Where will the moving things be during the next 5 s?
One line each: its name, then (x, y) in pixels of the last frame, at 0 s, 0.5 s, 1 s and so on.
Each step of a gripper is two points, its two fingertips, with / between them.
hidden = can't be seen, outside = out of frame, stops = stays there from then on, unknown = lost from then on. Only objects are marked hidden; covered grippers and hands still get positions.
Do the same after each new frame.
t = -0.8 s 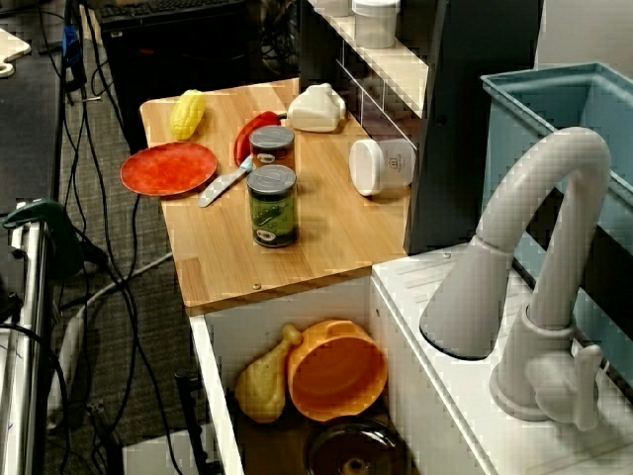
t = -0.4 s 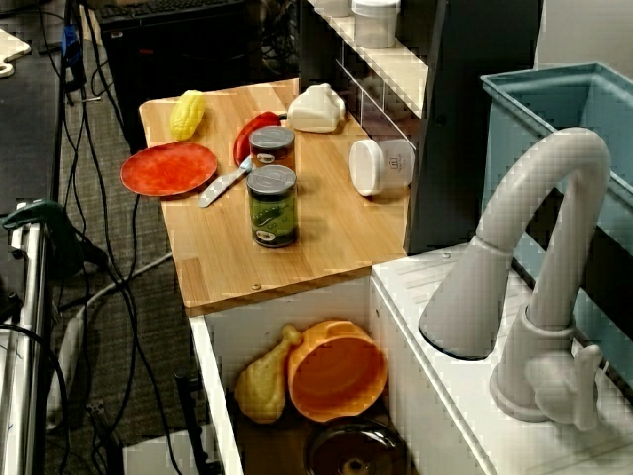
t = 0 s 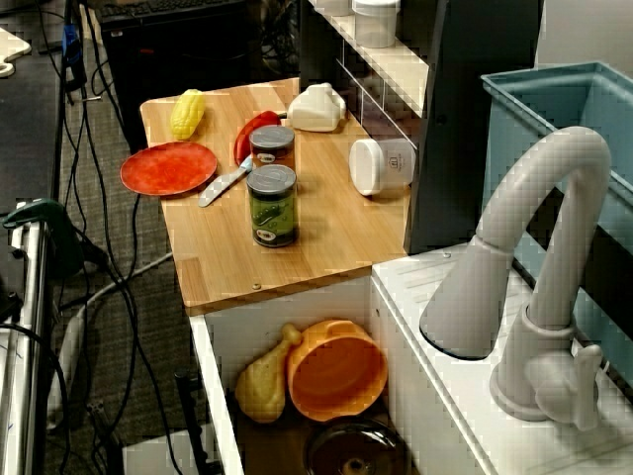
black robot gripper: outside outside outside outside outside outside (112, 138)/(130, 121) (130, 136)/(144, 115) (148, 134)/(158, 109) (166, 133)/(172, 103) (184, 136)/(188, 103)

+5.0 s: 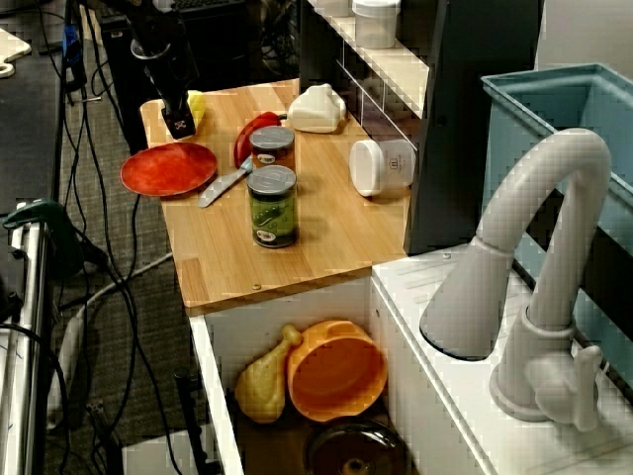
black robot gripper: (184, 136)/(188, 103) (181, 137)/(185, 105) (177, 119)/(180, 91) (180, 101)/(166, 80) (183, 84)/(151, 69) (194, 90)/(159, 78) (204, 97)/(166, 86) (213, 103)/(173, 94) (215, 108)/(176, 98) stops

